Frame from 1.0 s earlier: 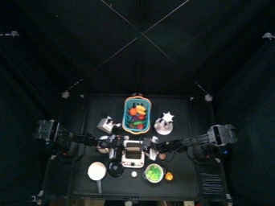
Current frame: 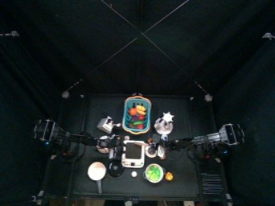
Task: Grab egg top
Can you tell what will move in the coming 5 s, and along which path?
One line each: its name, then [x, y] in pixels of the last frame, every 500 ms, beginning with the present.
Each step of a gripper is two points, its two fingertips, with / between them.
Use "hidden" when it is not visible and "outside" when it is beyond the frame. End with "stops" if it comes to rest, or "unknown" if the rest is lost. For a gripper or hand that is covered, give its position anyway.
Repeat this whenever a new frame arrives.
toy cleaver: [141, 145] [156, 143] [159, 146] [160, 145] [159, 147] [162, 149] stops
orange toy carrot: [153, 141] [153, 141] [153, 141] [153, 139] [153, 139] [150, 135] [152, 136] [153, 138] stops
robot's left gripper: [128, 145]/[127, 154] [126, 139]/[125, 147] [125, 136]/[125, 144] [125, 136]/[125, 144] [125, 136]/[125, 144] [124, 135]/[125, 143] [126, 134]/[128, 141] [128, 133]/[131, 141] [128, 133]/[132, 140] [128, 133]/[131, 140] [127, 132]/[128, 140]
robot's right gripper: [152, 146]/[152, 146] [164, 148]/[164, 147] [167, 150]/[168, 149] [167, 149]/[167, 148] [165, 151]/[169, 144] [165, 148]/[169, 141] [163, 148]/[167, 141] stops

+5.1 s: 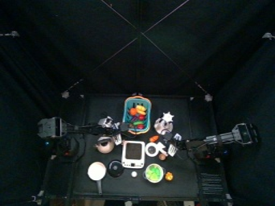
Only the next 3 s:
robot's left gripper: [126, 132]/[128, 140] [124, 135]/[124, 145] [124, 138]/[124, 148] stops

